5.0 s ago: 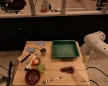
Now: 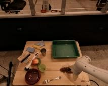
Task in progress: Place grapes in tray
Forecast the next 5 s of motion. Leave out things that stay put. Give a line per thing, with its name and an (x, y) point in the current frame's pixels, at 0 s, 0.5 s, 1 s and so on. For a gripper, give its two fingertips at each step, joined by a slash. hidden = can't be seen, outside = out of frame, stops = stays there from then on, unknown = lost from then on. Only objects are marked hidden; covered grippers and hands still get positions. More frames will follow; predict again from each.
bunch of dark red grapes: (67, 70) (67, 70) (67, 70) (67, 70) (67, 70) (67, 70) (67, 70) (68, 69) (68, 68) (68, 68) (68, 67)
robot's right gripper: (74, 80)/(69, 67) (73, 81)/(69, 68) (73, 81)/(68, 68) (72, 81)/(68, 69) (72, 81)/(68, 69) (72, 80)/(68, 69) (70, 76)/(68, 71) (69, 73)/(69, 72) (70, 69)/(70, 69) (71, 68)/(70, 67) (71, 66)/(70, 65)

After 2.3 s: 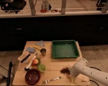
bunch of dark red grapes: (67, 70) (67, 70) (68, 69) (68, 68) (68, 68) (68, 67) (68, 66) (68, 64) (68, 63) (67, 61) (67, 59)
robot's right gripper: (72, 81)/(68, 69) (71, 77)/(68, 70) (69, 74)/(69, 73) (70, 71)/(69, 70) (70, 68)/(70, 67) (70, 67)/(70, 66) (70, 65)/(70, 64) (70, 62)/(69, 61) (69, 60)/(68, 59) (69, 57)/(69, 56) (69, 54)/(69, 53)

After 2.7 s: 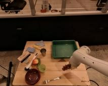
bunch of dark red grapes: (68, 67) (68, 65) (68, 64) (68, 62) (67, 60) (67, 59) (67, 57) (67, 55) (66, 54) (66, 52) (66, 50)
robot's right gripper: (71, 66)/(70, 65) (70, 64)/(70, 63) (69, 61)/(69, 61) (69, 58)/(68, 58) (69, 56)/(68, 55) (69, 53)/(69, 52) (69, 50)/(69, 50) (68, 50)/(68, 49) (68, 50)/(67, 49) stops

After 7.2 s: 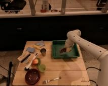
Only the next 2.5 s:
robot's right gripper: (67, 52)/(65, 48) (68, 52)/(65, 44) (69, 52)/(65, 43) (70, 51)/(66, 42) (70, 51)/(67, 42) (71, 51)/(67, 42)

